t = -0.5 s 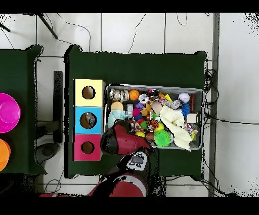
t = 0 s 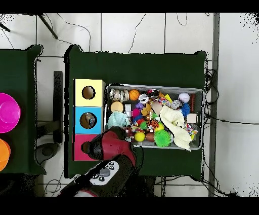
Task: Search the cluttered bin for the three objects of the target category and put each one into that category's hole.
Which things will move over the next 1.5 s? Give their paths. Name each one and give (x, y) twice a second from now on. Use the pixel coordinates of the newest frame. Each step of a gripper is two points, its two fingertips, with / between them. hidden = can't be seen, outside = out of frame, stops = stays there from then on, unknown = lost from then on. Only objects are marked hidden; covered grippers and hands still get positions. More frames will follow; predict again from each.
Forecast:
light blue cloth: (119, 122) (120, 126) (131, 125) (151, 120)
gripper: (131, 125)/(131, 125) (131, 131)/(131, 131) (141, 133)/(141, 133) (177, 122)/(177, 122)

